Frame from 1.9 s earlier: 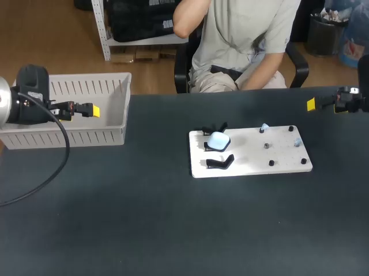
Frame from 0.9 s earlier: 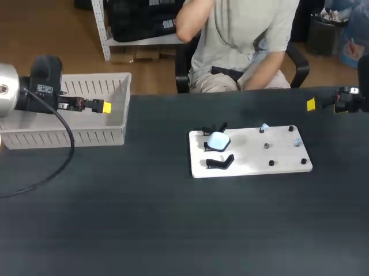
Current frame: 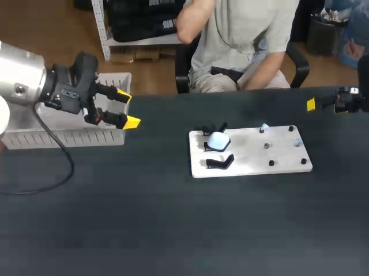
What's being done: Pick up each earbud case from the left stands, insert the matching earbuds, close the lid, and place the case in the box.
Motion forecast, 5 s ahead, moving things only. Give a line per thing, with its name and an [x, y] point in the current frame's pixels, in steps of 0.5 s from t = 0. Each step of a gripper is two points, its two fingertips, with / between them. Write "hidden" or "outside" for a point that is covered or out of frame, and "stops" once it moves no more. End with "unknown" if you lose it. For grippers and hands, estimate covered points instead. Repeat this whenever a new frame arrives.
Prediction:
light blue earbud case: [219, 141] [219, 141] [219, 141] [219, 141] [219, 141] [219, 141] [219, 141] [219, 141] [219, 141] [218, 140] [217, 133]
robot's left gripper: [130, 100]/[138, 122] [156, 114]/[156, 138] [175, 122]/[175, 144] [189, 129]/[189, 149] [200, 131]/[201, 149] [208, 135]/[208, 148] [211, 135]/[212, 146] [214, 137]/[214, 146] [215, 137]/[216, 146] [216, 138]/[217, 147] [215, 133]/[215, 138]

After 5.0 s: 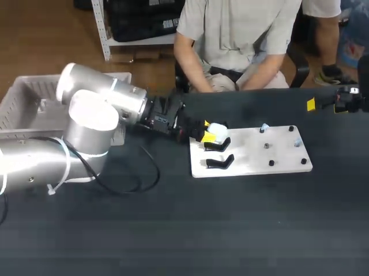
light blue earbud case: [217, 133] [208, 101] [199, 101] [201, 102] [210, 104] [219, 112] [222, 116] [224, 117] stops
robot's left gripper: [215, 133]/[215, 138] [208, 97]/[208, 103] [199, 99]/[199, 106] [198, 100]/[199, 107] [209, 102]/[209, 110] [219, 111]/[219, 118] [222, 114]/[222, 122] [225, 115]/[225, 123] stops
robot's right gripper: [310, 108]/[336, 110] [310, 108]/[336, 110] [310, 108]/[336, 110] [310, 108]/[336, 110] [302, 111]/[327, 110] [288, 122]/[312, 116] [279, 129]/[303, 123] [271, 130]/[295, 123] [245, 128]/[270, 120] [232, 123]/[257, 116] [229, 123]/[254, 116]

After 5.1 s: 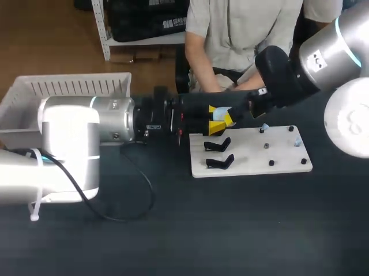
robot's right gripper: [229, 122]/[254, 115] [234, 103]/[260, 96] [279, 115]/[308, 105] [294, 137]/[324, 124] [297, 140]/[316, 134] [295, 141]/[311, 138] [295, 143]/[308, 141] [295, 143]/[307, 140] [295, 144]/[305, 142] [297, 144]/[303, 143] [297, 140]/[303, 139]

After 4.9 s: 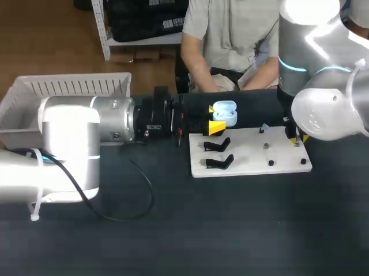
light blue earbud: [298, 141] [291, 133] [276, 126] [256, 120] [240, 114] [232, 110] [230, 109] [232, 106] [233, 108] [229, 106] [229, 108]
robot's right gripper: [297, 142]/[303, 140] [292, 134]/[298, 132] [272, 130]/[279, 128] [242, 118]/[249, 116] [239, 117]/[246, 115] [229, 110]/[237, 110] [229, 110]/[236, 112] [230, 106]/[238, 108] [233, 109]/[240, 111] [229, 107]/[235, 110] [226, 108]/[232, 111]

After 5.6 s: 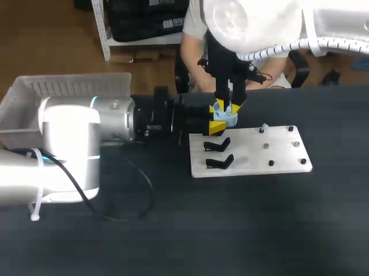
robot's right gripper: [229, 111]/[235, 114] [226, 113]/[235, 116] [230, 93]/[254, 102] [254, 91]/[283, 98] [271, 113]/[296, 114] [264, 127]/[286, 127] [264, 127]/[280, 128] [262, 128]/[276, 129] [261, 129]/[274, 130] [263, 129]/[271, 130] [264, 127]/[269, 128]

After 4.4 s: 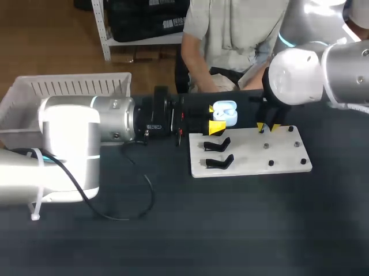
light blue earbud: [265, 126] [265, 126] [275, 113] [294, 98] [289, 111] [288, 110] [263, 103] [240, 105] [234, 105] [228, 105] [223, 105]
robot's right gripper: [262, 129]/[271, 130] [264, 129]/[269, 129] [274, 114]/[280, 115] [293, 99]/[299, 99] [288, 113]/[294, 112] [287, 111]/[294, 110] [261, 105]/[267, 103] [236, 107]/[242, 104] [225, 108]/[230, 105] stops

